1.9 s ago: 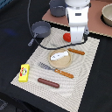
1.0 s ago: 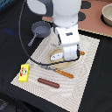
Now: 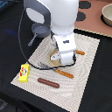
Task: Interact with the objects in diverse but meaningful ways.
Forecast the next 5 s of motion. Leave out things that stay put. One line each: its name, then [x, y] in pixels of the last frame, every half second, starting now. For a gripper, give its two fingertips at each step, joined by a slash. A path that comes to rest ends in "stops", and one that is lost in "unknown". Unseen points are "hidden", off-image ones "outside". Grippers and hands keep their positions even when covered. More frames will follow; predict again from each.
white toy fish: [59, 56] [59, 56] [59, 56] [59, 56] [59, 56] [59, 56] [59, 57] [60, 56] [66, 49] [65, 41] [63, 32]
gripper: [62, 60]/[58, 48] [61, 61]/[57, 49] [61, 61]/[57, 49] [61, 61]/[57, 49] [61, 61]/[57, 49] [61, 62]/[57, 49] [59, 61]/[57, 54] [60, 60]/[58, 55] [68, 50]/[66, 45] [70, 42]/[67, 37] [66, 33]/[63, 29]

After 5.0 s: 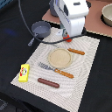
white toy fish: [63, 32] [59, 24] [56, 17] [52, 15] [49, 16] [46, 17] [44, 21] [41, 23] [40, 23] [41, 30] [41, 30]
gripper: [66, 33]/[63, 29] [62, 25]/[59, 21] [58, 18]/[56, 14] [55, 15]/[52, 12] [52, 17]/[49, 14] [48, 18]/[46, 15] [47, 22]/[45, 19] [44, 24]/[41, 21] [42, 24]/[39, 21] [44, 26]/[38, 19] [45, 25]/[38, 17]

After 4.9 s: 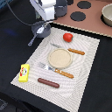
gripper: [45, 25]/[38, 17] [43, 29]/[38, 21] [38, 39]/[34, 29] [34, 47]/[32, 37] [33, 55]/[32, 43] [39, 60]/[38, 47] [42, 66]/[42, 53] [42, 76]/[45, 61] [38, 82]/[43, 67] [37, 84]/[42, 68] [37, 86]/[44, 71]

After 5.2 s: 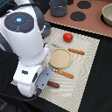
brown sausage: [49, 83] [49, 83] [49, 83] [49, 84] [51, 82] [52, 71] [52, 60] [52, 43] [52, 28] [53, 19] [54, 14]
gripper: [37, 87]/[44, 72] [36, 87]/[45, 73] [37, 86]/[45, 73] [41, 82]/[43, 78] [42, 79]/[44, 76] [42, 71]/[44, 68] [42, 57]/[44, 54] [42, 40]/[43, 37] [43, 26]/[44, 23] [44, 17]/[45, 15] [46, 11]/[46, 10]

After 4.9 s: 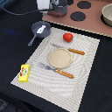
brown sausage: [54, 14] [53, 14] [48, 18] [45, 20] [43, 22] [43, 24] [43, 27] stops
gripper: [46, 12]/[46, 10] [46, 12]/[46, 10] [42, 17]/[42, 15] [38, 20]/[38, 18] [37, 21]/[38, 19] [37, 24]/[38, 16] [36, 25]/[38, 17] [32, 27]/[39, 19] [30, 29]/[40, 22] [29, 31]/[40, 25] [27, 33]/[39, 27]

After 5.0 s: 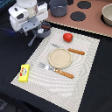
white toy fish: [41, 30] [41, 30] [41, 30] [41, 30] [41, 31] [41, 31] [47, 23] [56, 19] [62, 18] [67, 21] [70, 21]
brown sausage: [43, 27] [43, 27] [43, 27] [42, 27] [42, 27] [42, 27] [48, 20] [57, 17] [63, 15] [68, 18] [71, 18]
gray frying pan: [41, 31] [41, 31] [41, 31] [40, 31] [40, 31] [40, 32] [46, 24] [55, 20] [62, 19] [67, 22] [70, 22]
gripper: [27, 33]/[39, 27] [25, 35]/[37, 30] [24, 37]/[36, 32] [27, 36]/[32, 34] [29, 35]/[30, 35] [31, 33]/[32, 33] [37, 26]/[37, 26] [46, 23]/[46, 23] [53, 22]/[53, 22] [58, 25]/[58, 25] [63, 23]/[63, 23]

